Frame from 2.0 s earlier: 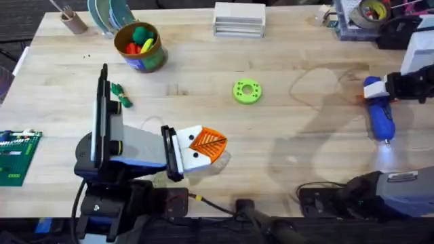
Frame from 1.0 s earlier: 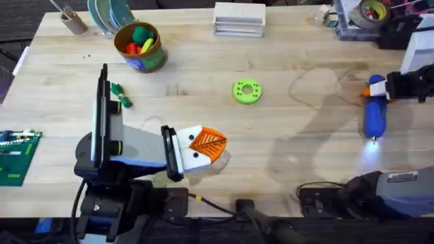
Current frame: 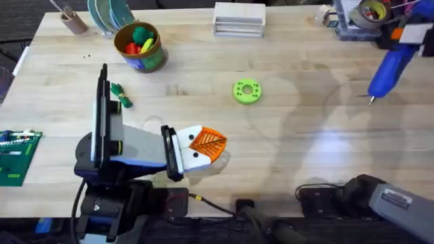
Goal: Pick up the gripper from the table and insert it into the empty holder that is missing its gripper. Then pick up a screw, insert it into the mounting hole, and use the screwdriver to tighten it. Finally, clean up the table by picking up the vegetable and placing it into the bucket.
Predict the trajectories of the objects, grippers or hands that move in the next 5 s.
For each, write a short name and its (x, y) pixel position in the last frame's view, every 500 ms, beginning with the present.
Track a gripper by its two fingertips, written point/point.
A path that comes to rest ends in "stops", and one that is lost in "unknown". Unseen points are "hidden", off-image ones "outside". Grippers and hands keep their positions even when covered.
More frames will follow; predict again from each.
blue electric screwdriver: (401, 52) (368, 36) (335, 24) (301, 23) (265, 31) (230, 43) (205, 57) (185, 69) stops
right gripper: (392, 33)/(395, 36) (366, 14)/(371, 17) (338, 0)/(344, 1) (302, 0)/(310, 0) (265, 8)/(277, 1) (222, 24)/(238, 6) (194, 49)/(208, 29) (171, 69)/(183, 48) (169, 70)/(181, 49) stops

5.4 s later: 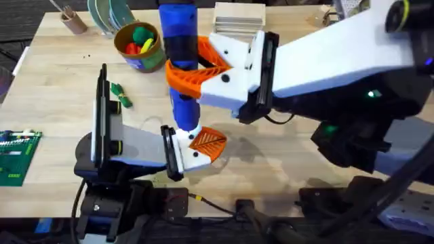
blue electric screwdriver: (182, 67) (232, 44) (273, 43) (288, 53) (288, 60) (288, 68) stops
left gripper: (227, 138)/(227, 140) (227, 138)/(227, 140) (226, 138)/(227, 140) (226, 138)/(227, 140) (226, 138)/(227, 140) (226, 138)/(227, 140) (224, 132)/(228, 146) (224, 132)/(228, 146) (197, 116)/(215, 131) (163, 95)/(199, 112) (95, 86)/(147, 87)
right gripper: (166, 66)/(180, 45) (217, 42)/(228, 25) (259, 40)/(268, 28) (271, 52)/(285, 35) (268, 61)/(288, 35) (264, 70)/(291, 35) (271, 60)/(299, 36) (279, 67)/(308, 49) (282, 70)/(311, 53) stops

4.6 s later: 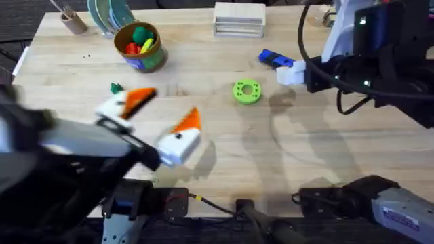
green toy asparagus bunch: (121, 96) (121, 96) (121, 96) (121, 96) (121, 96) (121, 96) (121, 98) (121, 100) (111, 73) (111, 36) (125, 31)
left gripper: (156, 91)/(196, 108) (88, 87)/(142, 87) (92, 106)/(142, 98) (98, 106)/(138, 93) (103, 105)/(134, 89) (108, 104)/(131, 88) (113, 103)/(128, 92) (118, 102)/(126, 96) (109, 73)/(114, 69) (107, 35)/(113, 31) (121, 30)/(127, 26)

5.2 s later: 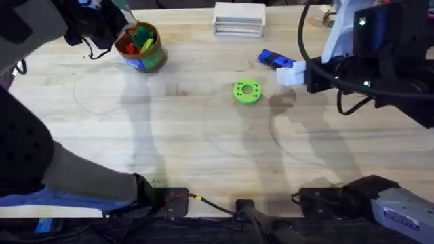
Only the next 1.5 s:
left gripper: (128, 36)/(134, 32) (120, 45)/(141, 26) (111, 34)/(145, 17) (112, 30)/(159, 27)
right gripper: (284, 71)/(314, 54) (284, 71)/(314, 54) (287, 67)/(312, 53) (296, 49)/(304, 46)

